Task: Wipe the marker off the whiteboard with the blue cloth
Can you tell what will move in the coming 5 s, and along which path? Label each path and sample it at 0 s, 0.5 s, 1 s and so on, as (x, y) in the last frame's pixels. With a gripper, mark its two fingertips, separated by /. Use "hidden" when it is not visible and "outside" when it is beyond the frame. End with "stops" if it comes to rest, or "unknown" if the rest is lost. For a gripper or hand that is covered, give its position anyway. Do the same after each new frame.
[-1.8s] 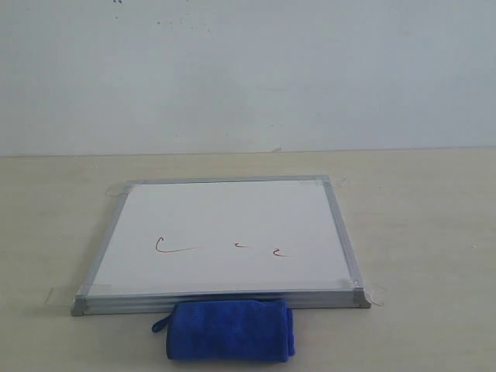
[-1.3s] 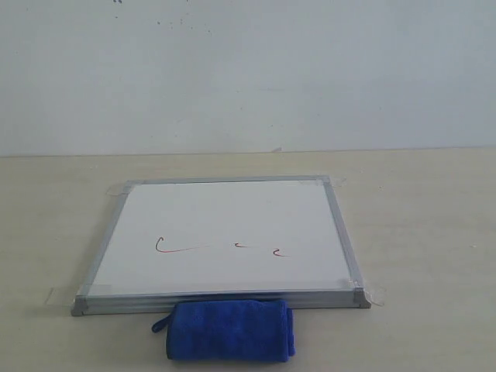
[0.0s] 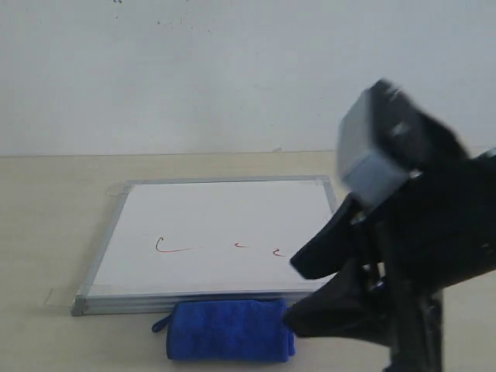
blue cloth: (230, 330) (230, 330) (230, 330) (231, 329) (231, 323) (249, 237) (284, 200) (276, 250) (264, 244) (257, 248) (273, 238)
robot's right gripper: (285, 321)/(292, 263) outside/(236, 314) (213, 364)/(219, 303) (223, 369)/(227, 309) (228, 350)/(231, 314) (212, 243)/(219, 224) (292, 229)/(301, 219) (264, 265)/(272, 253) (253, 263)/(261, 252) (271, 243)/(279, 233) (241, 273)/(249, 262)

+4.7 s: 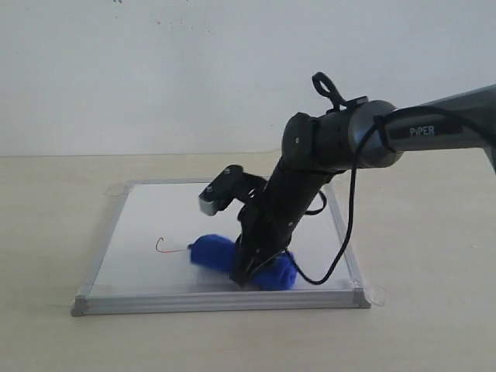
blue cloth: (243, 262) (294, 222) (284, 217) (274, 211) (228, 237) (258, 219) (215, 244) (255, 225) (232, 239) (266, 222) (253, 225)
robot's right gripper: (236, 283)/(243, 272) (283, 232)/(293, 223) (247, 266)/(255, 257) (259, 228)/(268, 219) (217, 253)/(225, 243) (249, 229)/(259, 223) (205, 259)/(214, 251) (276, 221)/(285, 213) (212, 267)/(221, 257) (268, 231)/(278, 225) (236, 249)/(246, 241)

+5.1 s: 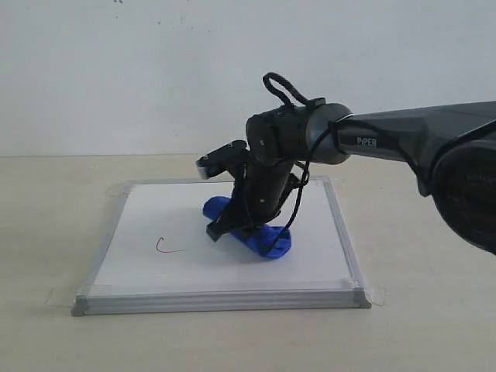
blue cloth: (247, 227) (284, 211) (242, 225) (238, 228) (202, 244) (232, 228) (163, 255) (156, 252) (198, 223) (159, 241) (214, 207)
robot's right gripper: (249, 241)/(260, 233) (266, 233)/(276, 225) (205, 252)/(215, 243) (256, 227)/(266, 219) (177, 270)/(187, 260) (227, 240)/(238, 233) (198, 244)/(209, 237) (135, 269)/(147, 262) (203, 225)/(214, 219) (132, 258)/(143, 251) (195, 220)/(206, 214)

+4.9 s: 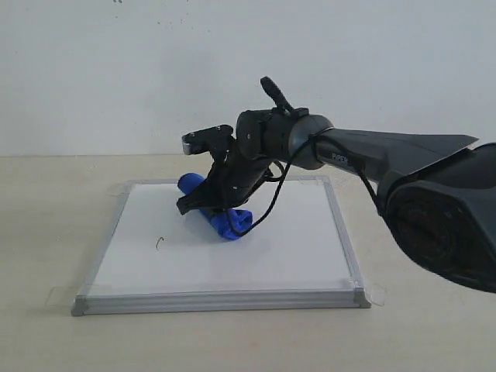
blue cloth: (215, 206) (210, 208) (205, 210) (134, 239) (189, 216) (165, 239) (245, 215) (264, 209) (262, 211) (206, 237) (247, 216)
robot's right gripper: (202, 215)/(213, 210) (122, 256)/(134, 249) (196, 221)/(206, 214) (123, 249)/(134, 241) (184, 226)/(194, 218) (178, 242)/(187, 231) (210, 247)/(218, 237) (216, 236)/(225, 227) (251, 231)/(259, 222) (205, 251)/(215, 243) (237, 233)/(246, 225)

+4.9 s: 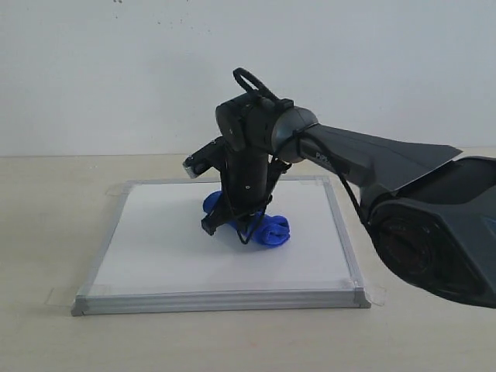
blue cloth: (246, 219) (247, 205) (283, 223) (373, 227) (387, 229) (380, 232) (375, 233) (370, 234) stops
robot's right gripper: (239, 234)/(249, 226) (235, 210)/(245, 202) (264, 238)/(275, 230) (376, 225)/(391, 221) (366, 237)/(380, 234) (362, 232)/(376, 230) (348, 235)/(382, 229) (346, 202)/(376, 197) (354, 227)/(355, 227) (381, 213)/(382, 213) (431, 201)/(433, 201)

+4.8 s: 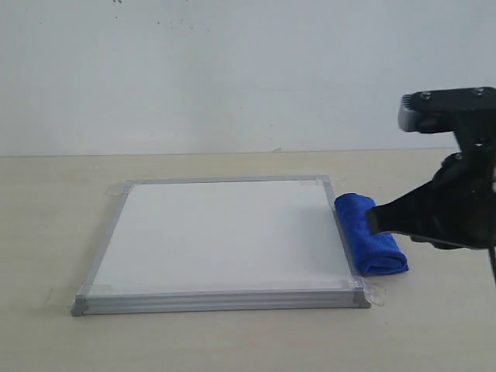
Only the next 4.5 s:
robot's right gripper: (412, 227)/(413, 227) (442, 184)/(443, 184) outside outside outside outside outside outside stops

